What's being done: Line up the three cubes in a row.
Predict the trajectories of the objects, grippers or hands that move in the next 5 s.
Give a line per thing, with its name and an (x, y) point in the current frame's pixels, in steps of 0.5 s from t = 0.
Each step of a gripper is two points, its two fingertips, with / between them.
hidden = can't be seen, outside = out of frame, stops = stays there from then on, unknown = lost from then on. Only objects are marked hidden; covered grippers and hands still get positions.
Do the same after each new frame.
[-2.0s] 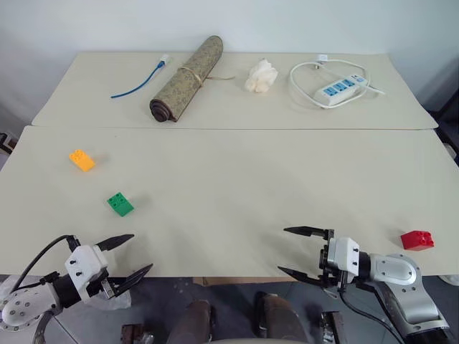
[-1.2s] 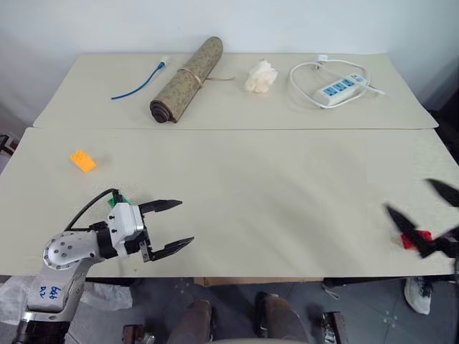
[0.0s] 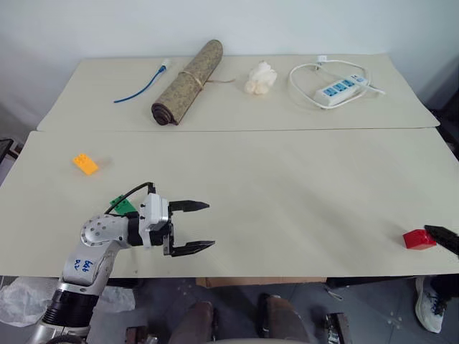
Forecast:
red toy block: (420, 239) (420, 238) (403, 221) (350, 203) (306, 206) (271, 209) stops
green toy block: (123, 206) (122, 207) (119, 209) (115, 209) (114, 208) (115, 206) (119, 205) (118, 206) (117, 212) (161, 207) (220, 199)
yellow toy block: (86, 164) (84, 164) (80, 166) (77, 167) (76, 165) (76, 163) (80, 162) (79, 163) (75, 165) (78, 164) (81, 163)
left gripper: (210, 206)/(216, 242) (211, 209)/(217, 246) (211, 210)/(217, 248) (200, 208)/(210, 245) (187, 205)/(200, 239) (158, 199)/(180, 226) (77, 223)/(112, 233) (67, 222)/(99, 229) (108, 199)/(128, 212) (155, 198)/(164, 210) (219, 188)/(222, 204)
right gripper: (424, 226)/(450, 233) (423, 230)/(410, 234) (409, 212)/(390, 218) (353, 188)/(339, 206) (302, 185)/(299, 212) (264, 173)/(267, 209) (293, 179)/(293, 218) (299, 192)/(298, 231) (301, 200)/(300, 239) (306, 197)/(302, 237) (315, 193)/(308, 232)

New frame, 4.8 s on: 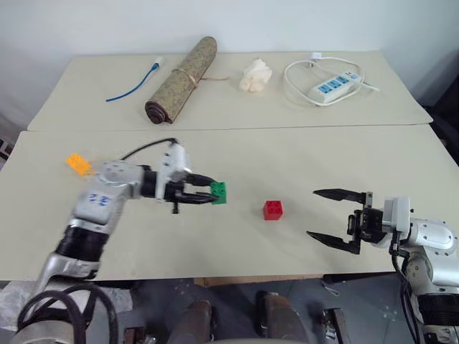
green toy block: (218, 193) (224, 207) (223, 213) stops
yellow toy block: (79, 164) (83, 162) (78, 164) (79, 163) (84, 160) (84, 160) (84, 160) (103, 167) (145, 187) (168, 200) (178, 208)
left gripper: (217, 182)/(219, 198) (224, 197)/(226, 213) (199, 186)/(204, 213) (80, 211)/(106, 220) (14, 210)/(50, 196) (40, 175)/(69, 161) (66, 161)/(90, 151) (95, 165)/(109, 164) (141, 179)/(147, 191) (166, 187)/(167, 209) (176, 191)/(174, 219)
right gripper: (313, 192)/(306, 231) (319, 194)/(310, 232) (315, 191)/(307, 231) (299, 187)/(294, 229) (291, 189)/(288, 231) (289, 183)/(284, 224) (284, 179)/(277, 220) (288, 183)/(280, 224) (303, 189)/(294, 229) (312, 195)/(303, 235) (317, 199)/(310, 240)

